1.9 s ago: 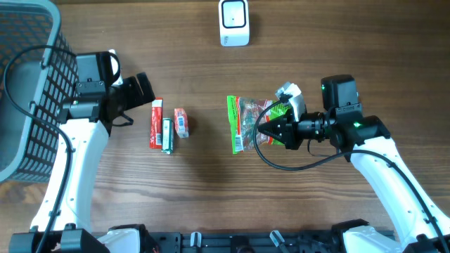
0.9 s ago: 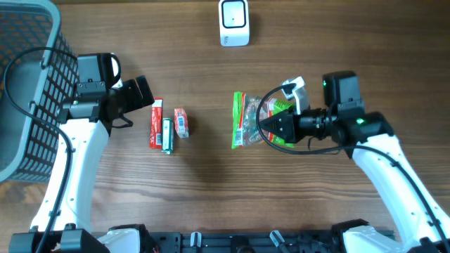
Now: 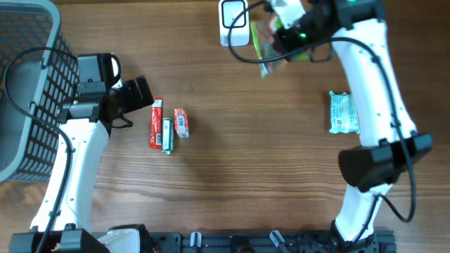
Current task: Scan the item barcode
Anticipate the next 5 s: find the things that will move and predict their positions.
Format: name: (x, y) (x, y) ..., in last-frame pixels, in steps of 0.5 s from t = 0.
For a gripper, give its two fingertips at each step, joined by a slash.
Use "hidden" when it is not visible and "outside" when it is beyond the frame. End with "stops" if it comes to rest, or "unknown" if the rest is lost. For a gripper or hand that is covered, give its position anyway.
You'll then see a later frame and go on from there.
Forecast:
green and clear snack bag: (283, 44) hidden hidden hidden (238, 9) (252, 25) (265, 41) (279, 65) (294, 114) (298, 114) (307, 114)
robot's right gripper: (272, 46)/(273, 46) outside outside (233, 0)/outside (230, 4)/(231, 3) (226, 15)/(227, 14) (229, 14)/(230, 13) (279, 79)/(279, 78) (289, 120)/(319, 107) (264, 86)/(283, 84) (291, 122)/(294, 122)

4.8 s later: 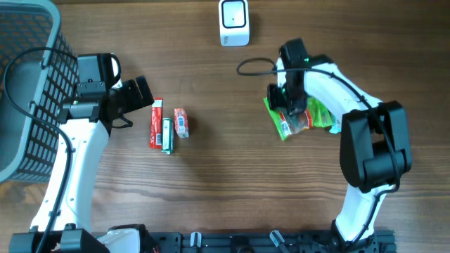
green and clear snack bag: (299, 115) (319, 112) (332, 110) stops
light teal packet: (345, 112) (356, 109) (362, 107) stops
small red and white pack: (181, 122) (181, 122) (181, 122) (181, 122) hidden hidden hidden hidden (261, 119) stops
robot's right gripper: (274, 109)/(276, 109) (315, 130)/(321, 129) (218, 114)/(233, 110) (166, 131)/(194, 120) (173, 130)/(190, 124) (182, 128)/(189, 126) (221, 118)/(228, 116) (256, 125)/(264, 123) (255, 127)/(268, 124) (259, 117)/(260, 117) (273, 112)/(273, 112)

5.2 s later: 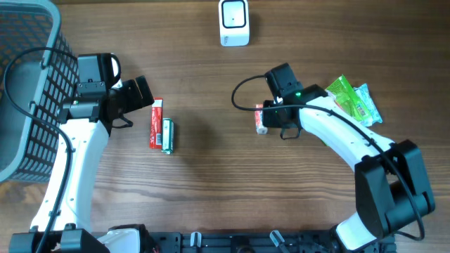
small red and white pack: (261, 119) (243, 121) (243, 121) (243, 121) (247, 116) (265, 94) (283, 72) (294, 43) hidden hidden hidden
robot's right gripper: (273, 119)/(274, 119) (242, 120)/(253, 119) (247, 116)/(259, 117) (249, 118)/(257, 119) (246, 119)/(251, 120) (256, 119)/(257, 119) (287, 99)/(288, 99) (294, 32)/(295, 32) (248, 0)/(248, 0) (234, 0)/outside (236, 9)/(236, 9)

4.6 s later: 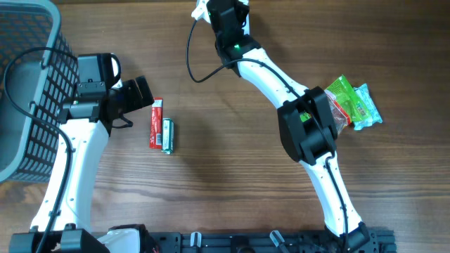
small red and white pack: hidden hidden hidden (338, 103) (343, 131) (346, 136) stops
dark green and white box: (167, 136) (167, 136) (167, 136) (167, 136) (167, 136) (167, 136) hidden hidden hidden (200, 129) (200, 126)
robot's right gripper: (233, 3)/(234, 2) (237, 11)/(238, 11) (290, 59)/(291, 58) (344, 97)/(346, 97) (326, 104)/(351, 107) (218, 101)/(244, 99) (167, 135)/(188, 131) (152, 138)/(171, 132) (173, 144)/(183, 141) (213, 125)/(227, 122) (178, 140)/(191, 134)

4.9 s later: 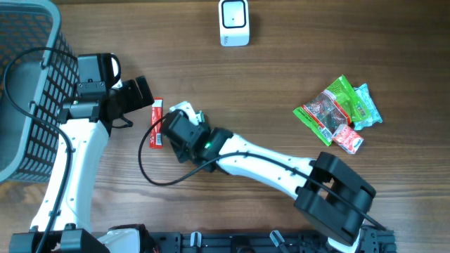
dark green and white box: (200, 126) hidden hidden hidden (240, 62) (232, 40) (221, 10) hidden (250, 23) (295, 62) (336, 102)
robot's right gripper: (178, 141)/(192, 134) (198, 135)/(210, 130) (213, 127)/(219, 124) (212, 129)/(220, 126) (219, 111)/(225, 109) (239, 21)/(247, 20) (218, 21)/(224, 20) (238, 20)/(243, 20) (241, 30)/(247, 30) (301, 76)/(308, 76) (331, 105)/(338, 105)

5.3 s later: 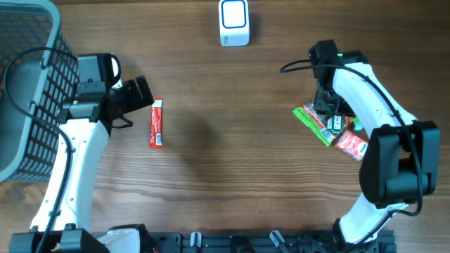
long red stick packet: (156, 123) (156, 123) (156, 123) (156, 123) hidden (167, 120) (170, 119) (193, 139) (199, 145) (199, 143) (197, 138)
robot's left gripper: (112, 101)/(146, 90) (111, 97)/(146, 86) (134, 128)/(165, 116) (143, 124)/(143, 124) (177, 136)/(177, 135) (178, 106)/(178, 106) (151, 101)/(151, 101) (174, 133)/(174, 133) (182, 137)/(182, 137) (207, 161)/(208, 161) (227, 124)/(230, 123)
robot's right gripper: (332, 111)/(350, 113) (284, 102)/(303, 104) (269, 92)/(297, 99) (267, 73)/(294, 79) stops

